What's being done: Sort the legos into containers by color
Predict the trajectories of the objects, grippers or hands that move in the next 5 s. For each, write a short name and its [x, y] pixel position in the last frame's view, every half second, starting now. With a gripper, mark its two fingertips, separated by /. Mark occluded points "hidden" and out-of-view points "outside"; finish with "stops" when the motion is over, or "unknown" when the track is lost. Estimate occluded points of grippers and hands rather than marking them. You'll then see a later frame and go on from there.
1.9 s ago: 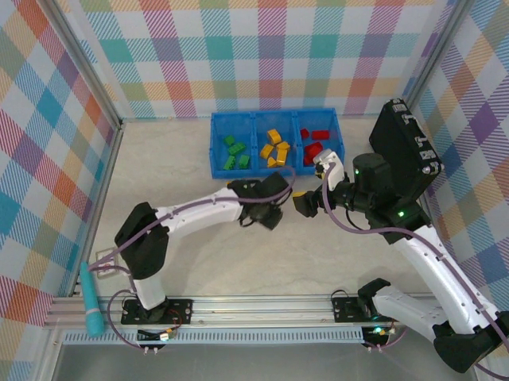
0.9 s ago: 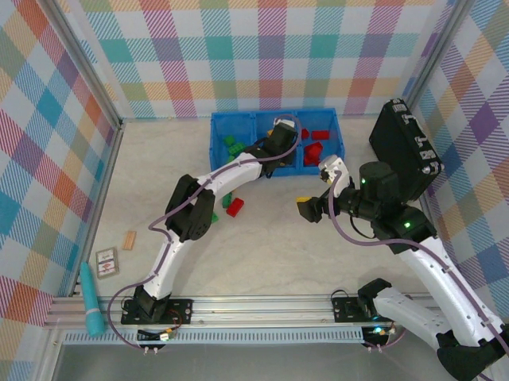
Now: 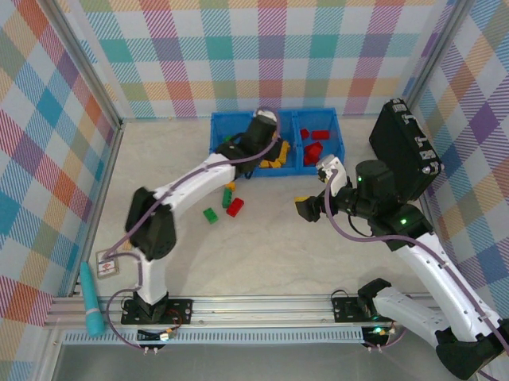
long green lego brick: [227, 198] [227, 198] [227, 198] [227, 198] [227, 198] [226, 198] hidden hidden hidden [245, 150] [245, 150]
robot's left gripper: [257, 137]/[274, 142] [217, 178]/[233, 180] [216, 189]/[231, 190] [217, 194]/[232, 194] [223, 194]/[233, 194] [221, 197]/[227, 197] [225, 167]/[231, 167] [232, 147]/[238, 146] [226, 142]/[241, 141] [193, 125]/[212, 123] [183, 215]/[200, 208]
robot's right gripper: [296, 199]/[318, 178] [293, 198]/[314, 178] [288, 192]/[310, 173] [286, 193]/[307, 174] [286, 193]/[307, 174] [286, 193]/[307, 174] [286, 193]/[307, 174] [287, 192]/[308, 174] [284, 194]/[304, 176] [286, 193]/[306, 175] [289, 195]/[311, 177]

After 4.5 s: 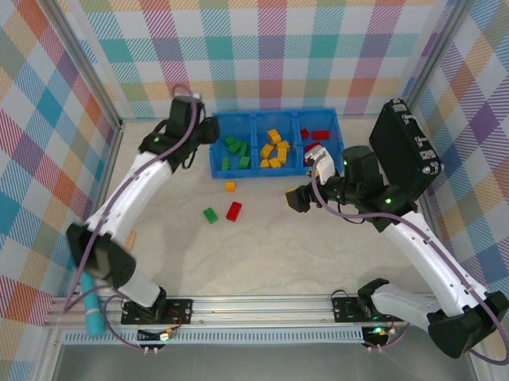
green lego brick: [210, 215] [210, 215] [210, 215] [210, 215] [210, 208] [211, 199] [224, 175] [233, 156] stops
robot's left gripper: [192, 126]/[211, 124] [183, 215]/[200, 208] [193, 220]/[209, 210] [202, 219]/[215, 209] [205, 217]/[211, 213] [208, 199]/[214, 195] [225, 133]/[232, 130] [236, 136]/[243, 134] [231, 141]/[245, 135] [209, 164]/[230, 165] [221, 206]/[242, 214]

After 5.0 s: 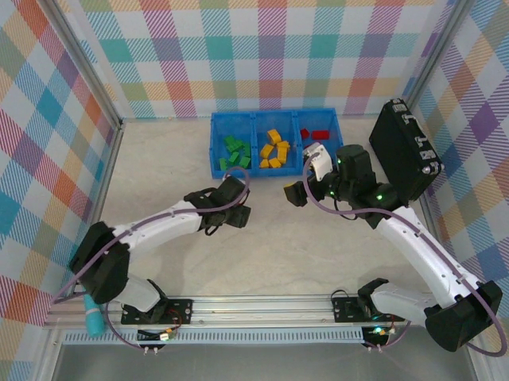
robot's left gripper: [221, 206]/[242, 213] [227, 208]/[244, 216] [229, 209]/[237, 211] [244, 194]/[252, 196] [297, 144]/[305, 145] [310, 132]/[317, 132] [308, 127]/[317, 127] [295, 121]/[305, 121] [240, 130]/[254, 132] [225, 182]/[243, 184] [226, 193]/[243, 195]
robot's right gripper: [286, 187]/[308, 169] [288, 188]/[311, 171] [290, 192]/[313, 176] [292, 191]/[315, 174] [293, 180]/[317, 161] stops

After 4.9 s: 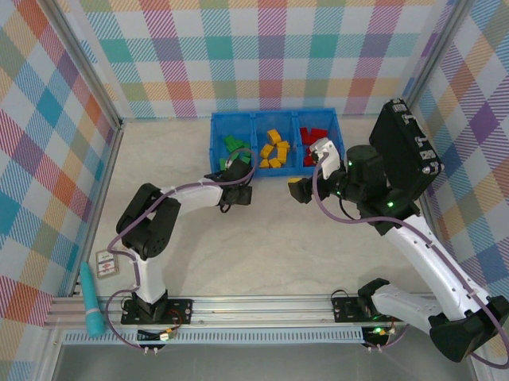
robot's left gripper: [227, 192]/[244, 194] [221, 189]/[238, 190] [226, 187]/[235, 187] [224, 191]/[231, 191] [258, 168]/[266, 169] [278, 140]/[286, 140] [274, 139]/[288, 140] [214, 138]/[237, 141] [149, 206]/[179, 203] [151, 198]/[179, 193] [154, 190]/[181, 185]
robot's right gripper: [290, 180]/[313, 161] [288, 181]/[311, 162] [287, 181]/[310, 163] [286, 181]/[309, 163] [289, 180]/[313, 162] [288, 183]/[311, 165] [289, 185]/[312, 167] [300, 185]/[328, 171] [317, 187]/[347, 184] [322, 183]/[351, 182] [337, 175]/[366, 175]

